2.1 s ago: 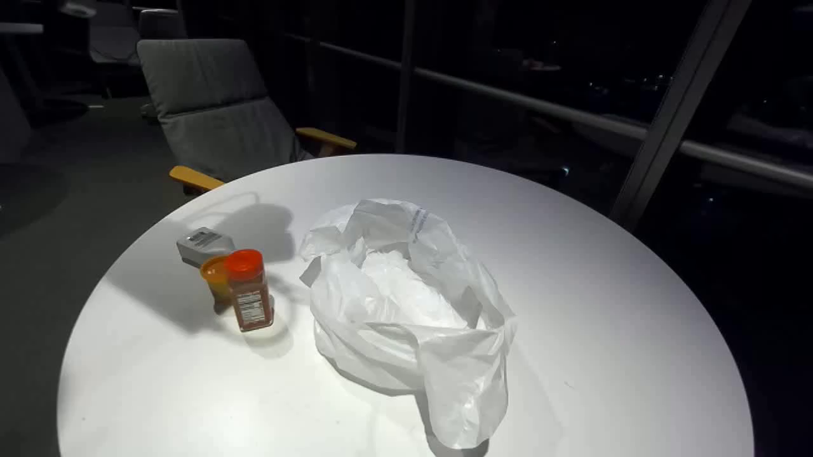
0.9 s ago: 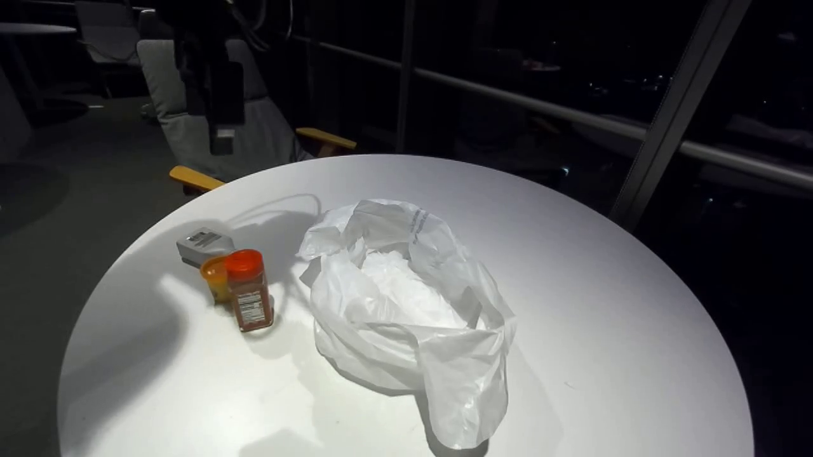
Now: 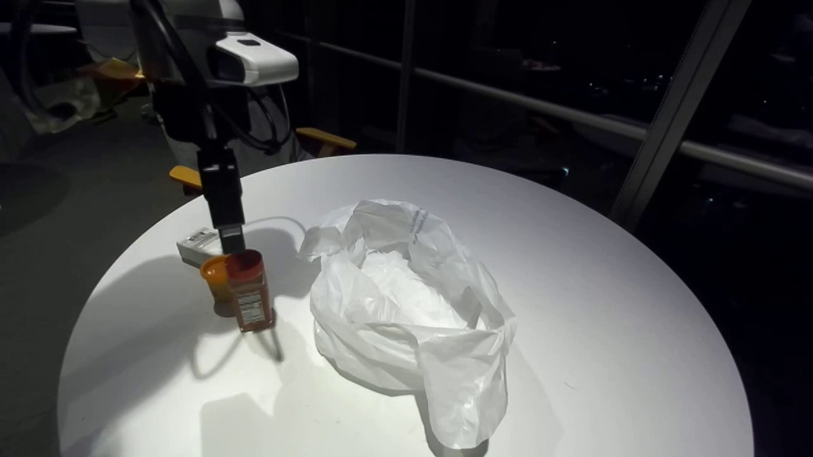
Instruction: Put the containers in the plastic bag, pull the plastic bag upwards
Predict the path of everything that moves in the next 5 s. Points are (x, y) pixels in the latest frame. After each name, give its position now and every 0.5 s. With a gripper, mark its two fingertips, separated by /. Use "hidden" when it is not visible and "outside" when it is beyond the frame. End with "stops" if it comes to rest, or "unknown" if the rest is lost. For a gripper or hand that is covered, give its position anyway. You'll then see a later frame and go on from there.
spice jar with red lid: (250, 291) (250, 291) (250, 290) (243, 273) (241, 204) (322, 179) (374, 216) (412, 260) (428, 279) (431, 287) (428, 289)
gripper: (237, 248)/(228, 213) (232, 281)/(227, 241) (253, 281)/(249, 253) (249, 275)/(245, 254) (246, 175)/(243, 157) (338, 146)/(331, 129) (391, 202)/(383, 185) (427, 255)/(419, 234) (443, 278)/(436, 255) (460, 273)/(444, 238) (432, 207)/(399, 171)

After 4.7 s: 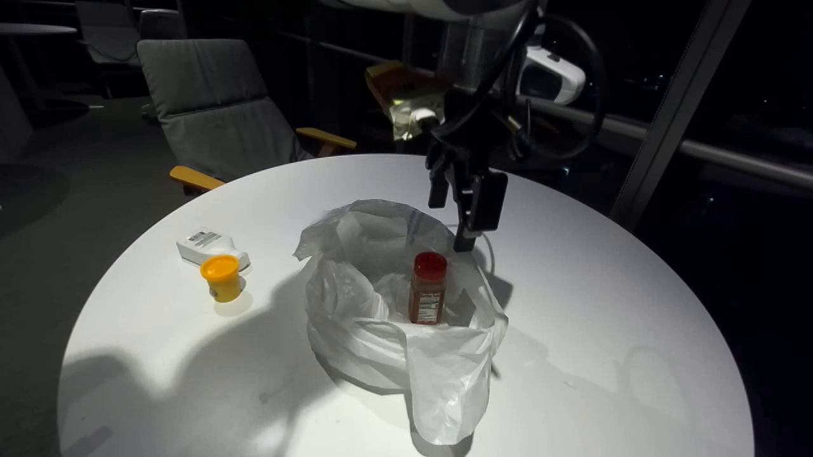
small yellow tub: (222, 278) (222, 278) (222, 278) (222, 278) (227, 271) (244, 246) (261, 221) (302, 213) (349, 225) (376, 246) (386, 261)
gripper: (464, 251)/(438, 211) (373, 185)/(338, 152) (256, 213)/(221, 183) (223, 259)/(186, 234) (236, 282)/(202, 261) (252, 273)/(234, 261) (272, 238)/(257, 226) (324, 196)/(309, 186) (372, 228)/(357, 216) (395, 252)/(380, 239) (404, 259)/(388, 243)

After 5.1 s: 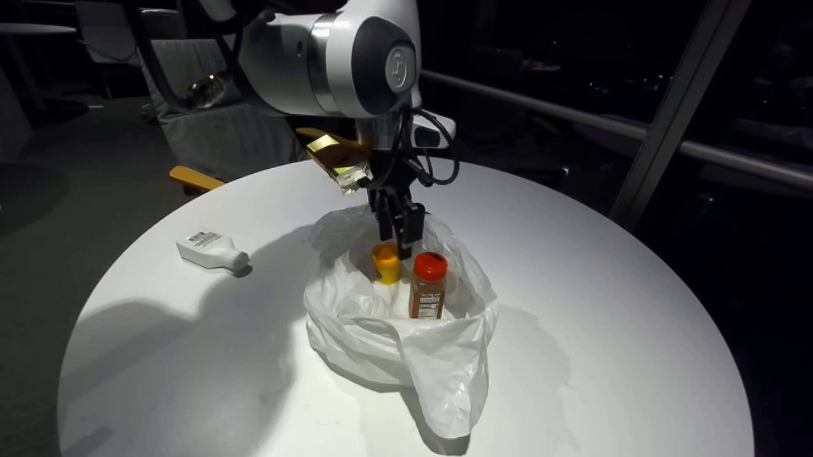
white bottle: (211, 250) (211, 250) (211, 250) (211, 250) (211, 250) (212, 252) (225, 241) (248, 221) (270, 200) (364, 184) (386, 206)
gripper: (406, 257)/(388, 240) (402, 210)/(367, 185) (285, 189)/(261, 155) (194, 239)/(204, 196) (167, 258)/(189, 215) (178, 262)/(203, 222) (191, 262)/(217, 225) (207, 257)/(222, 234) (253, 217)/(257, 195) (366, 195)/(354, 176) (410, 215)/(391, 196)

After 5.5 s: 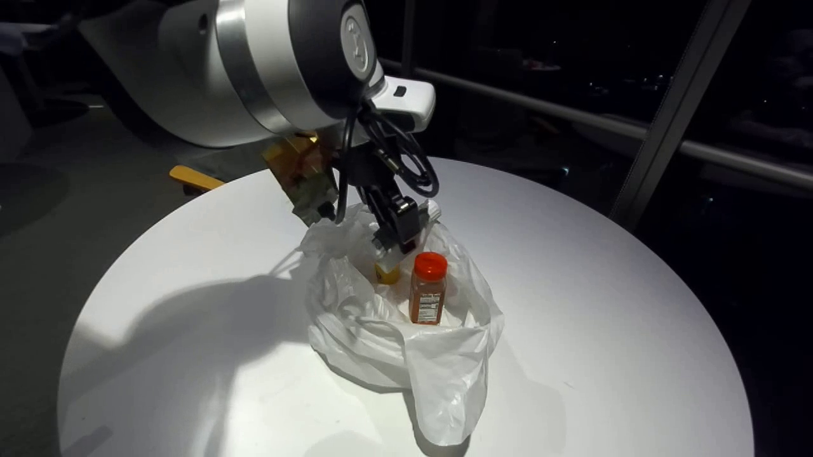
white bottle: (404, 234) (399, 248) (406, 272) (406, 277) stops
gripper: (407, 248)/(388, 230) (409, 257)/(389, 240) (419, 254)/(390, 237) (420, 238)/(378, 218) (344, 206)/(301, 181) (312, 207)/(274, 175) (344, 202)/(307, 171) (370, 209)/(334, 179) (384, 220)/(351, 192) (377, 222)/(363, 210) (378, 224)/(375, 221)

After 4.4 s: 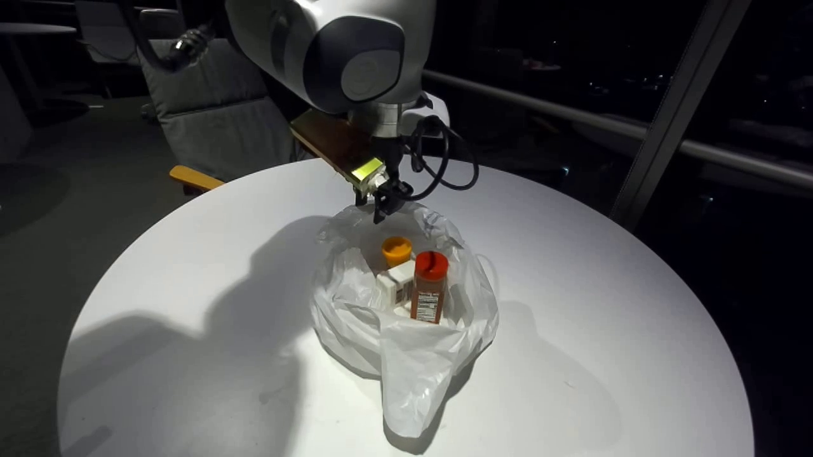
gripper: (379, 222)/(361, 207) (375, 222)/(372, 219) (380, 225)/(376, 221) (375, 186)/(372, 182) (372, 168)/(369, 165) (370, 148)/(353, 119) (408, 212)/(386, 169) (413, 254)/(400, 204) (360, 300)/(368, 240) (360, 337)/(383, 274) (396, 344)/(414, 296)

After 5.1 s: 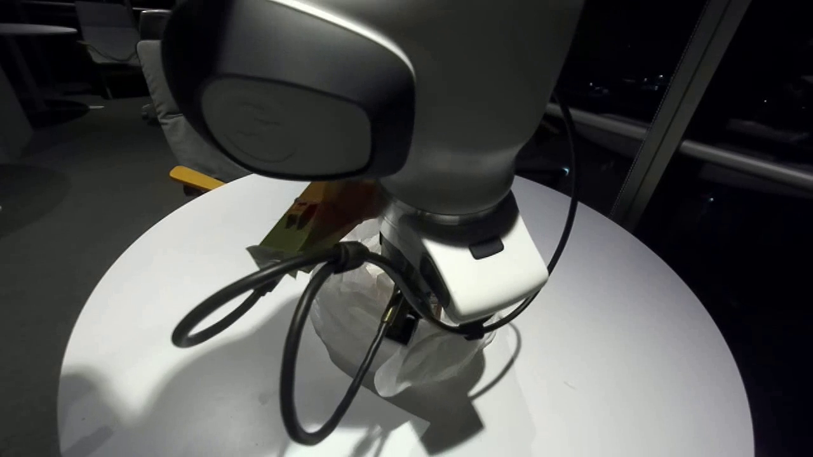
white plastic bag: (404, 298) (407, 287) (416, 269) (417, 255) (406, 246) (403, 248) stops
gripper: (402, 338)/(416, 301) (409, 304)/(409, 303) (446, 235)/(446, 235) (458, 166)/(458, 165) (397, 156)/(397, 156) (347, 116)/(336, 79) (310, 86)/(281, 28) (321, 113)/(297, 74) (318, 127)/(302, 103) (334, 147)/(324, 130) (365, 181)/(358, 166)

